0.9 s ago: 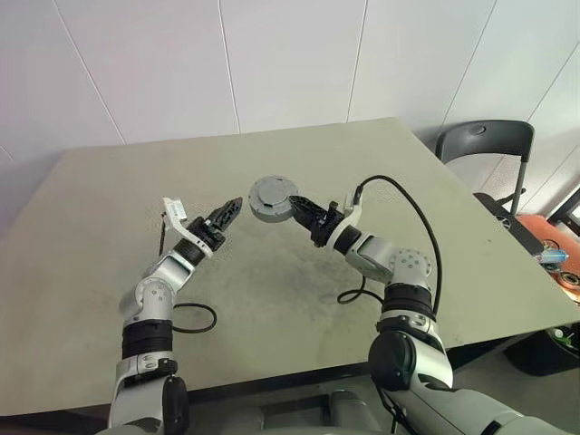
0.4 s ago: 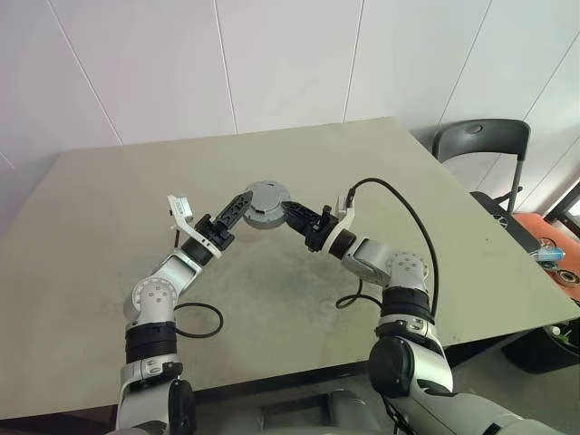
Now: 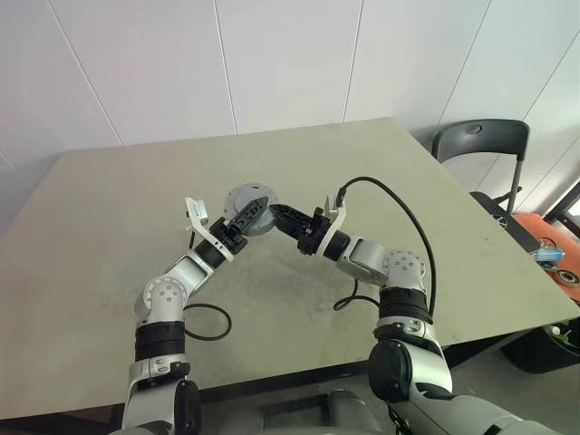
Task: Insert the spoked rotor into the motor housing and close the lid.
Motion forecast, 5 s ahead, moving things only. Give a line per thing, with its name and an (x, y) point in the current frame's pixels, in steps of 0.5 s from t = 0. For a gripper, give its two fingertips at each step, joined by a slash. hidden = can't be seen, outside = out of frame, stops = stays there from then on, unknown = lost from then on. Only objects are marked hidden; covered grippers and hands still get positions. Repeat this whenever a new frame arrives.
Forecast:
round gray motor housing: (251, 209) (253, 205) (256, 203) (246, 205) (207, 208) (167, 211) (147, 226) (140, 236) (135, 245) stops
left gripper: (268, 197)/(261, 214) (249, 187)/(246, 204) (251, 188)/(248, 205) (239, 190)/(237, 207) (196, 195)/(197, 211) (153, 200)/(157, 215) (132, 212)/(138, 226) (127, 218)/(133, 234) (121, 224)/(128, 240) (120, 202)/(113, 219) (119, 179)/(97, 198)
right gripper: (269, 207)/(269, 218) (270, 202)/(271, 215) (273, 201)/(273, 213) (270, 201)/(270, 215) (268, 198)/(268, 214) (265, 194)/(265, 213) (262, 196)/(263, 215) (261, 200)/(262, 218) (260, 204)/(262, 221) (262, 199)/(264, 211) (263, 195)/(267, 201)

